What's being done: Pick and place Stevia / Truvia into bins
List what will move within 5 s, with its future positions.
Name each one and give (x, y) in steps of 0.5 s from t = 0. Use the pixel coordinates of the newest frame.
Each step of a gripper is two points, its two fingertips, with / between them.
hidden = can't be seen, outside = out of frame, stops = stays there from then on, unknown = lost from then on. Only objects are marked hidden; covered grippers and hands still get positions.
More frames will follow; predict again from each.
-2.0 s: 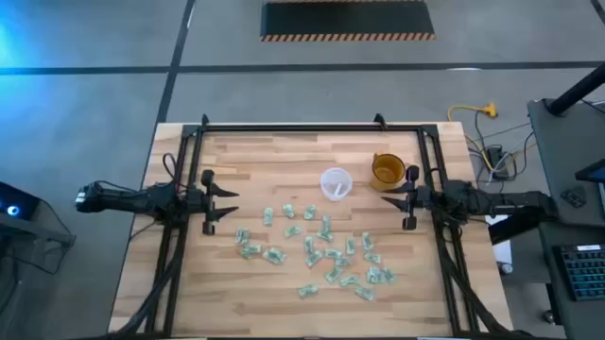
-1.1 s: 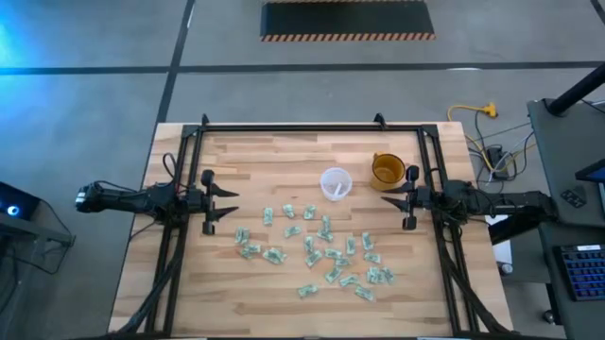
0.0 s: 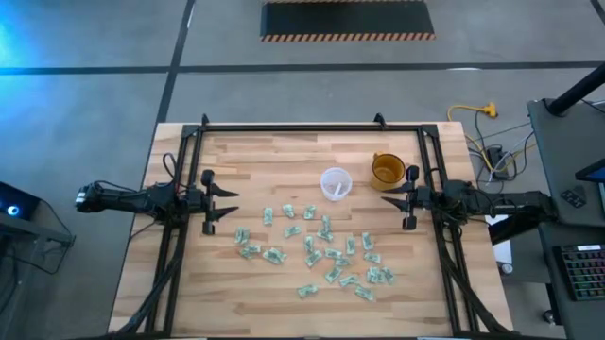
robot's left gripper: (240, 197)/(240, 208) (240, 197)/(240, 208) (240, 197)/(240, 208) (240, 197)/(240, 208) (240, 197)/(240, 208) (239, 196)/(238, 206) (237, 188)/(238, 198) (254, 202)/(254, 213) (271, 207)/(271, 217) stops
robot's right gripper: (381, 197)/(381, 193) (381, 197)/(381, 193) (381, 197)/(381, 193) (381, 197)/(381, 193) (381, 197)/(381, 193) (381, 197)/(381, 193) (388, 188)/(389, 184) (391, 189)/(391, 185) (381, 209)/(380, 205) (376, 211)/(375, 206) (377, 217)/(375, 210)

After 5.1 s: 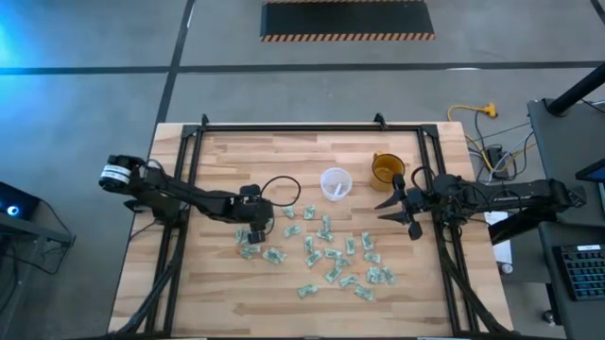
green sweetener packet: (268, 216) (268, 216) hidden (310, 185) (317, 185) (327, 186) (335, 187) stops
robot's left gripper: (268, 210)/(269, 219) (268, 215)/(269, 220) (273, 216)/(274, 216) (304, 192)/(304, 193) (328, 179)/(328, 180) (333, 177)/(333, 178) (328, 174)/(329, 184) (303, 196)/(302, 207) (279, 219)/(277, 230) stops
robot's right gripper: (377, 217)/(375, 210) (377, 217)/(375, 211) (377, 217)/(375, 211) (377, 217)/(375, 211) (376, 217)/(374, 212) (375, 217)/(374, 213) (373, 223)/(371, 219) (363, 236)/(362, 233) (349, 253)/(348, 249) (352, 246)/(351, 242) (354, 245)/(354, 242)

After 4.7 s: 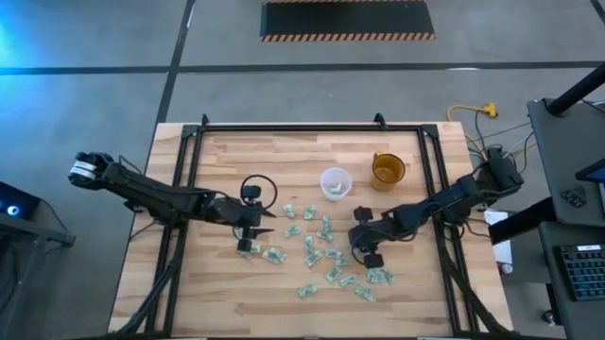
green sweetener packet: (351, 246) (351, 245) (350, 223) (340, 183) stops
green sweetener packet: (288, 211) (288, 211) (288, 211) (288, 211) (288, 211) (288, 211) (288, 211) (288, 211) (290, 212) (295, 216) (301, 220)
robot's left gripper: (275, 217)/(274, 228) (275, 217)/(274, 228) (275, 217)/(274, 228) (279, 212)/(278, 224) (278, 212)/(277, 224) (278, 202)/(279, 212) (287, 204)/(288, 213) (288, 202)/(288, 211) (287, 205)/(287, 211) (287, 207)/(287, 208) (298, 212)/(298, 217)
robot's right gripper: (354, 245)/(353, 242) (354, 244)/(354, 243) (348, 219)/(348, 219) (341, 182)/(341, 182) (342, 178)/(342, 177) (341, 189)/(343, 181) (351, 218)/(351, 211) (352, 223)/(352, 217) stops

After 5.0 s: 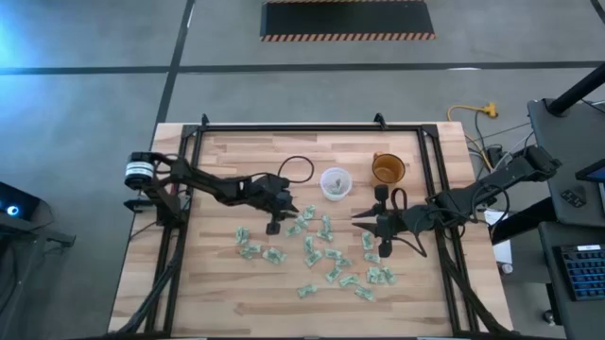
green sweetener packet: (301, 220) (301, 221) (302, 222) (311, 205) (328, 189) (337, 186) stops
robot's left gripper: (298, 212)/(298, 217) (301, 216)/(299, 225) (301, 219)/(301, 220) (314, 200)/(314, 200) (331, 179)/(331, 179) (332, 172)/(333, 176) (315, 188)/(315, 197) (294, 216)/(292, 225) (287, 215)/(286, 224) stops
robot's right gripper: (353, 223)/(352, 218) (353, 223)/(353, 218) (353, 223)/(353, 218) (353, 223)/(353, 219) (353, 222)/(353, 219) (355, 222)/(354, 219) (368, 239)/(367, 236) (366, 242)/(366, 239) (365, 237)/(365, 234) (366, 238)/(366, 233) (369, 240)/(369, 231)

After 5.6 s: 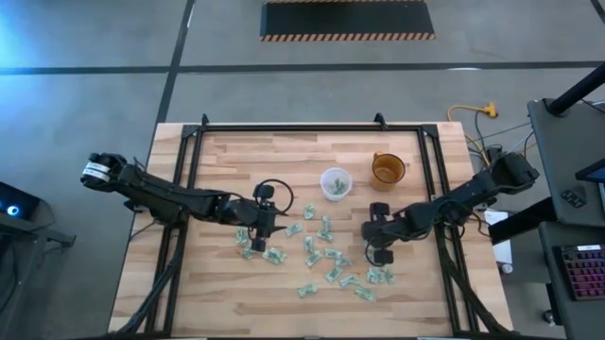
green sweetener packet: (367, 241) hidden hidden (341, 191) (337, 184) stops
robot's left gripper: (288, 216)/(286, 225) (287, 216)/(286, 225) (288, 216)/(286, 225) (288, 215)/(287, 225) (289, 215)/(288, 225) (289, 214)/(288, 224) (301, 215)/(300, 224) (307, 203)/(307, 211) (308, 201)/(308, 209) (308, 204)/(308, 211) (307, 207)/(307, 207)
robot's right gripper: (367, 237)/(367, 236) (360, 231)/(360, 231) (349, 209)/(349, 209) (342, 177)/(342, 177) (339, 177)/(339, 177) (338, 177)/(338, 175) (338, 186)/(339, 179) (346, 205)/(347, 198) (351, 214)/(350, 208) stops

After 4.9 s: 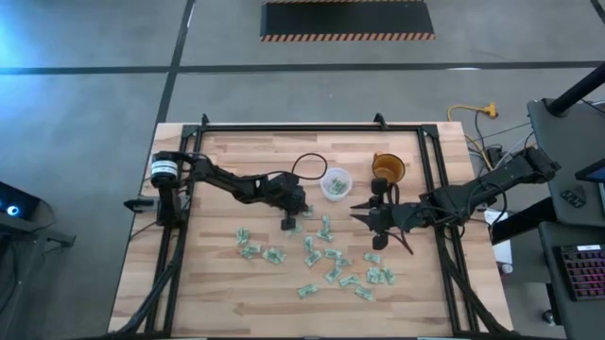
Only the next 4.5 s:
green sweetener packet: (308, 211) (311, 201) (323, 186) (334, 184) stops
robot's left gripper: (308, 207)/(307, 208) (309, 199)/(309, 199) (321, 183)/(321, 183) (333, 179)/(333, 179) (330, 173)/(332, 178) (318, 180)/(319, 188) (292, 196)/(292, 204) (271, 195)/(272, 203) stops
robot's right gripper: (351, 214)/(351, 209) (361, 225)/(361, 220) (372, 241)/(372, 237) (376, 242)/(375, 238) (375, 246)/(375, 242) (375, 254)/(374, 249) (372, 256)/(371, 251) (364, 261)/(363, 256) (367, 258)/(366, 254) (369, 257)/(368, 253)

